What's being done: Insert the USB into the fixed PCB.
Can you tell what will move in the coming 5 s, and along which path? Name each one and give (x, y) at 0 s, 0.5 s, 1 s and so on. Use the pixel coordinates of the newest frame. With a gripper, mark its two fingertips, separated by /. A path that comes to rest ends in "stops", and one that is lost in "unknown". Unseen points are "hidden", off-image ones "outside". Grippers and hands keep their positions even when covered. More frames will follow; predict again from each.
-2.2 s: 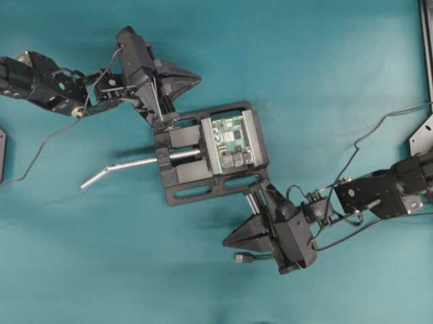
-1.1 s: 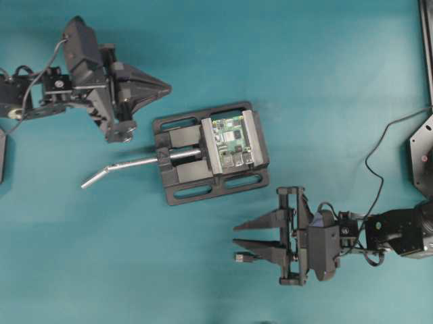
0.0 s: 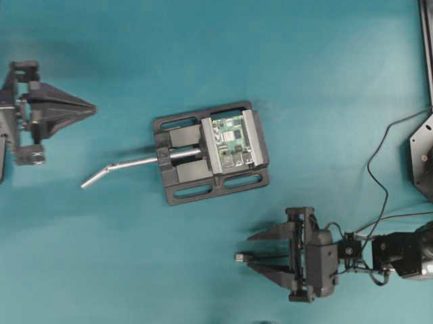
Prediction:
black cable's USB plug: (245, 258) (245, 258) (245, 258) (245, 258) (245, 260) (245, 261) (245, 254) (243, 243) (241, 227) (246, 210) (250, 198)
robot's left gripper: (92, 109)/(92, 114) (53, 109)/(53, 114) (51, 113)/(51, 117) (51, 112)/(51, 117) (52, 116)/(52, 120) (52, 121)/(53, 125) stops
robot's right gripper: (249, 268)/(250, 235) (248, 269)/(249, 237) (250, 272)/(252, 240) (252, 273)/(253, 253) (253, 271)/(253, 256) (252, 271)/(253, 256) (248, 265)/(249, 252) (242, 255)/(245, 243) (244, 231)/(249, 221) (249, 214)/(256, 205) (249, 204)/(258, 197)

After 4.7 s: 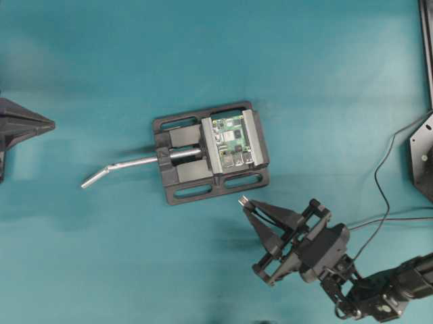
black cable's USB plug: (247, 205) (252, 192) (254, 193) (255, 193) (255, 192) (256, 190) (254, 186) (252, 182) (252, 176) (252, 172) (252, 170)
robot's right gripper: (248, 210)/(256, 201) (251, 198)/(261, 192) (250, 200)/(261, 196) (251, 198)/(262, 195) (255, 196)/(266, 193) (253, 196)/(264, 193) (250, 189)/(261, 187) (249, 187)/(261, 185) (248, 181)/(260, 179) (249, 176)/(261, 174) (249, 175)/(260, 173)

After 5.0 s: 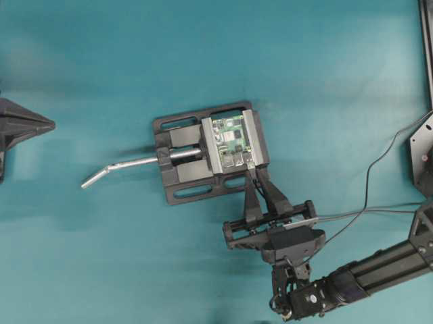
robot's right gripper: (249, 175)/(260, 173) (249, 173)/(260, 171) (249, 172)/(260, 170) (247, 172)/(258, 169) (247, 171)/(258, 169) (247, 171)/(258, 169) (246, 170)/(258, 167) (242, 168)/(254, 166) (239, 168)/(251, 165) stops

